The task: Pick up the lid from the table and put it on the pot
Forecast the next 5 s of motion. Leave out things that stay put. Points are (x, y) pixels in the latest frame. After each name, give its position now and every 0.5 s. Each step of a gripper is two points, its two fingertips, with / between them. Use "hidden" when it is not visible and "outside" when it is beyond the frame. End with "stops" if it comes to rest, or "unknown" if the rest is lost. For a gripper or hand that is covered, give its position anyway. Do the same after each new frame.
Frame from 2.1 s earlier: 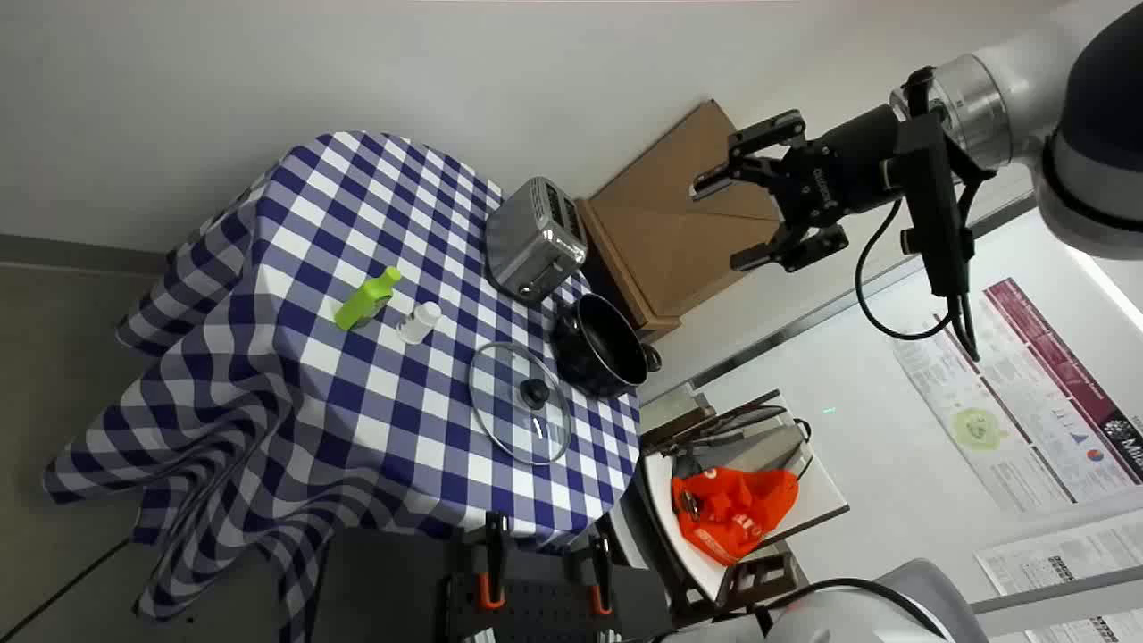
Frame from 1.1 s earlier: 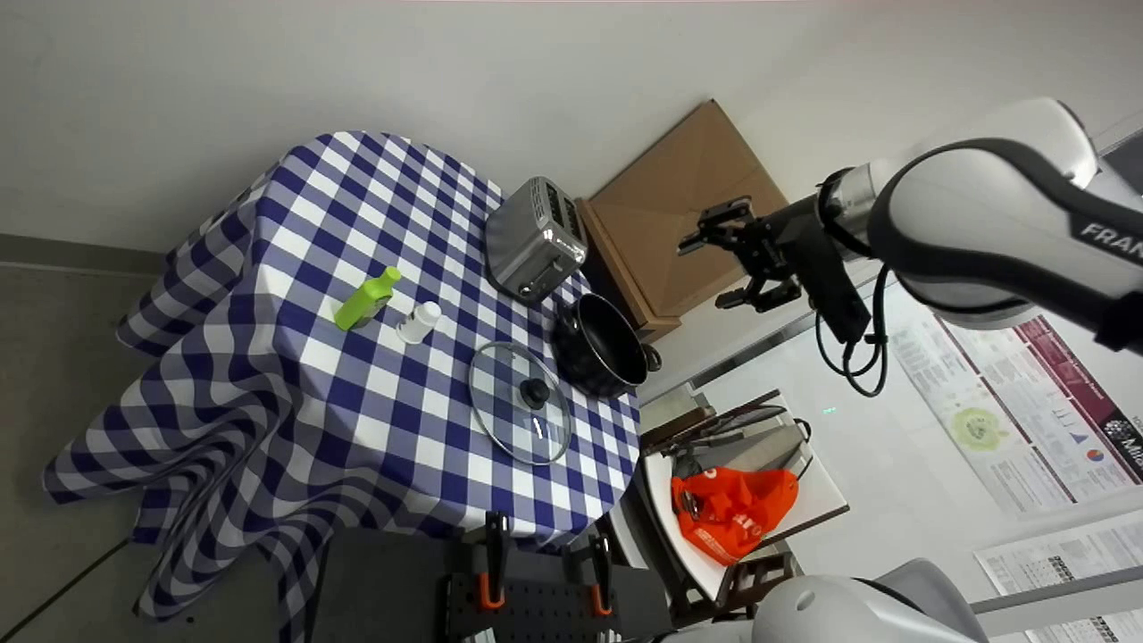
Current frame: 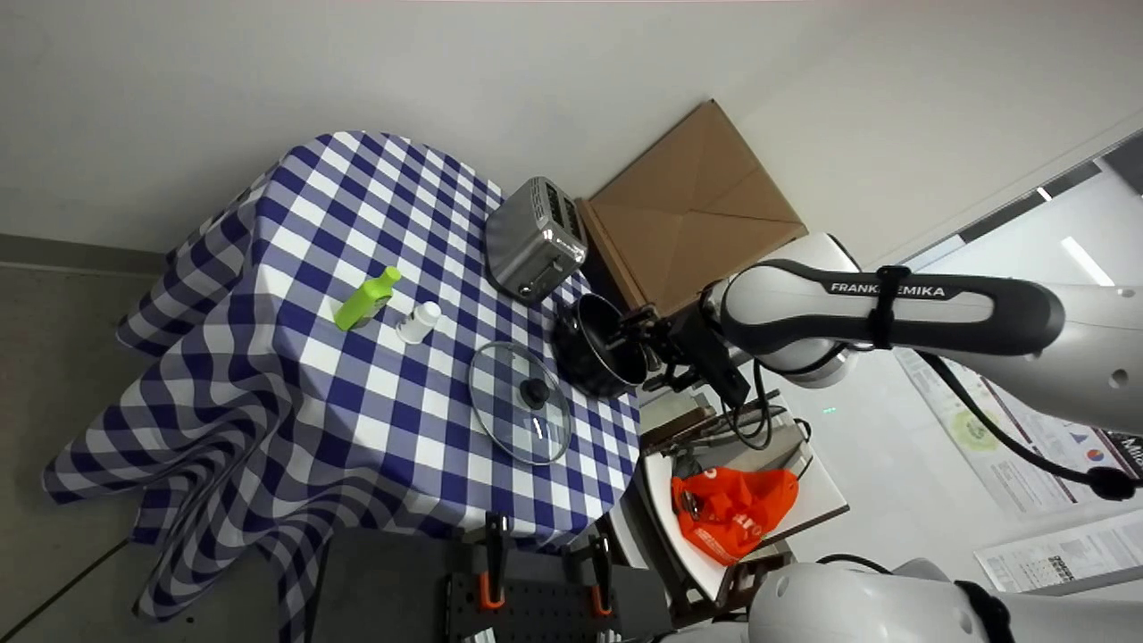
glass lid with black knob: (521, 402) (521, 402) (521, 402) (521, 402) (521, 402) (523, 397) (525, 390) (564, 347) (646, 304) (671, 301) (673, 311)
gripper: (643, 384)/(609, 347) (615, 400)/(579, 369) (592, 396)/(557, 367) (562, 390)/(528, 360) (555, 399)/(521, 370) (544, 396)/(524, 379) (546, 388)/(528, 372) (588, 345)/(570, 327) (679, 296)/(665, 277) (714, 308)/(702, 290) (698, 314)/(685, 299)

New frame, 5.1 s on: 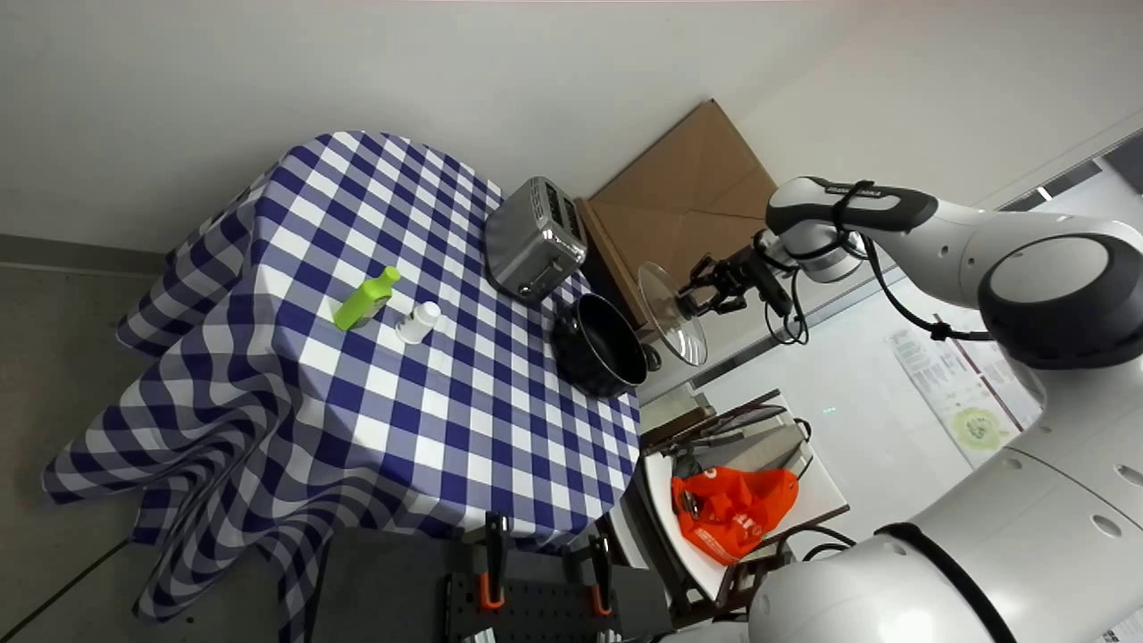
glass lid with black knob: (673, 313) (645, 328) (635, 334) (626, 339) (620, 340) stops
gripper: (694, 315)/(681, 299) (667, 327)/(654, 312) (656, 339)/(642, 326) (649, 340)/(635, 327) (642, 339)/(628, 326) (637, 337)/(623, 324) (636, 335)/(622, 323) (638, 337)/(621, 323) (646, 338)/(620, 314) (636, 338)/(622, 325) (636, 337)/(622, 325)

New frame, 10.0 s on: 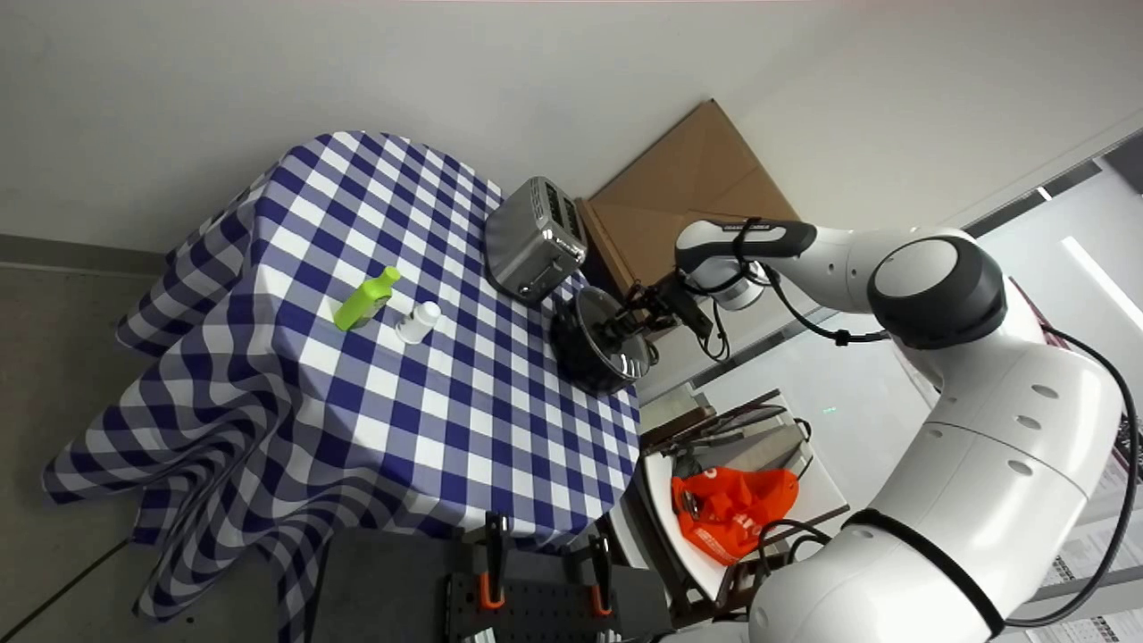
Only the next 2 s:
gripper: (632, 332)/(619, 320) (632, 333)/(618, 321) (642, 331)/(617, 306) (676, 299)/(653, 272) (689, 301)/(664, 275)

